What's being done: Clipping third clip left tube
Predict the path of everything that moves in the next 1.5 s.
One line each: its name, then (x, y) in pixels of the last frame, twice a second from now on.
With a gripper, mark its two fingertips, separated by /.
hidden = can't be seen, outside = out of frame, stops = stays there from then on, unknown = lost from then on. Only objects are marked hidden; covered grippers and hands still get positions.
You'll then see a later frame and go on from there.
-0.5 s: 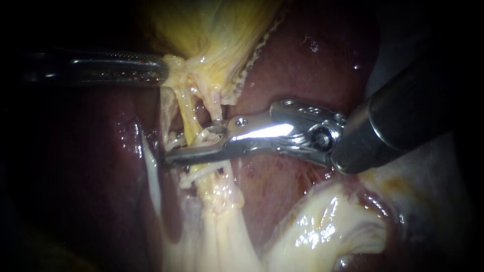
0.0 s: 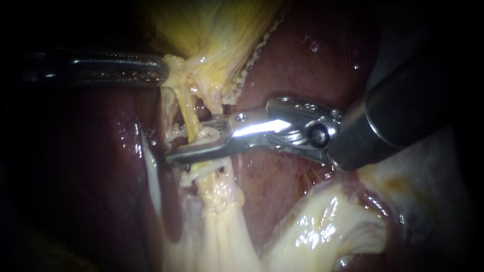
white surgical clip: (192, 141) (188, 119) (181, 114) (182, 110)
right gripper: (164, 159)/(169, 134) (156, 137)/(163, 114) (150, 131)/(160, 105) (153, 124)/(160, 102)

